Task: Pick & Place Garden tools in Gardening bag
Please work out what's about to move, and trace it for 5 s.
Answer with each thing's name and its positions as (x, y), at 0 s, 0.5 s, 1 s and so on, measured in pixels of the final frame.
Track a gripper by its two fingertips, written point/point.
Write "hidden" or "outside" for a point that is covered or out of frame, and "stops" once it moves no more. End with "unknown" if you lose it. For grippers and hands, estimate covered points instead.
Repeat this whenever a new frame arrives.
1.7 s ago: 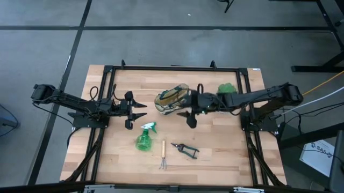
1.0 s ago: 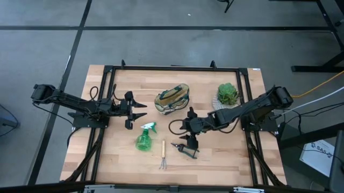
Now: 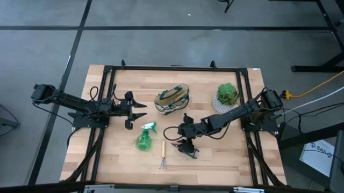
robot's right gripper: (178, 142)/(178, 133) (179, 146)/(179, 137) (183, 154)/(182, 145) (186, 162)/(185, 153) (186, 170)/(185, 160) (183, 164)/(183, 155) (186, 168)/(186, 159) (188, 161)/(188, 153) (189, 161)/(189, 152) (191, 160)/(190, 151) (193, 156)/(192, 149)

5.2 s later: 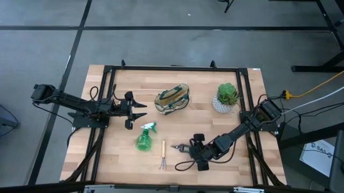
green-handled pruning shears: (186, 150) (185, 148) (181, 149) (176, 149) (176, 144) (180, 126) (179, 117) (175, 111) (172, 106) (169, 100) (169, 99)
robot's right gripper: (193, 155)/(192, 150) (192, 152)/(192, 150) (187, 151)/(187, 150) (182, 155)/(182, 154) (182, 152)/(182, 151) (187, 133)/(187, 132) (185, 123)/(185, 122) (183, 121)/(183, 120) (176, 114)/(176, 112) (173, 106)/(173, 105) (173, 105)/(173, 104)

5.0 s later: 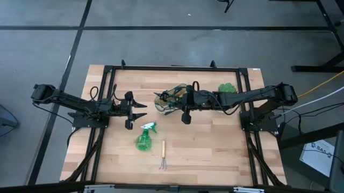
robot's right gripper: (173, 105)/(173, 104) (172, 102)/(173, 101) (172, 101)/(172, 100) (176, 100)/(176, 99) (177, 96)/(177, 95) (177, 99)/(177, 98) (176, 95)/(176, 93) (178, 96)/(178, 94) (178, 96)/(178, 93) (176, 97)/(176, 93) (172, 95)/(174, 88)

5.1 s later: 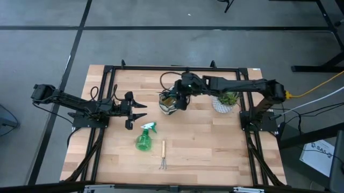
robot's right gripper: (172, 96)/(173, 89) (171, 97)/(173, 90) (173, 97)/(175, 91) (174, 94)/(174, 93) (181, 92)/(181, 91) (186, 93)/(186, 92) (181, 92)/(181, 92) (181, 92)/(180, 91) (181, 92)/(179, 90) (189, 105)/(189, 101) (200, 121)/(200, 117)

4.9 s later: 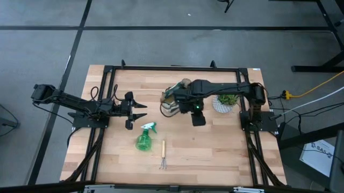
robot's right gripper: (196, 119)/(196, 116) (202, 132)/(202, 129) (188, 142)/(187, 138) (184, 143)/(183, 139) (181, 146)/(180, 142) (175, 149)/(174, 145) (173, 151)/(171, 142) (168, 150)/(166, 140) (167, 149)/(165, 139) (163, 157)/(160, 147) (166, 156)/(161, 148)

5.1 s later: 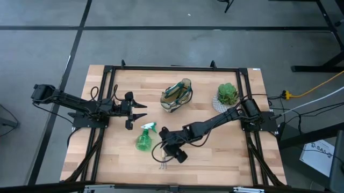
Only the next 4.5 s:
wooden-handled mini rake: (163, 155) (163, 155) (163, 155) (163, 155) (163, 155) (163, 155) (163, 155) (163, 154) (161, 151) (160, 147)
robot's right gripper: (167, 156)/(161, 148) (171, 156)/(166, 150) (173, 155)/(169, 150) (177, 155)/(172, 150) (176, 154)/(170, 150) (167, 157)/(161, 152) (165, 161)/(159, 156) (164, 153)/(159, 149) (168, 147)/(164, 143) (167, 147)/(165, 145)

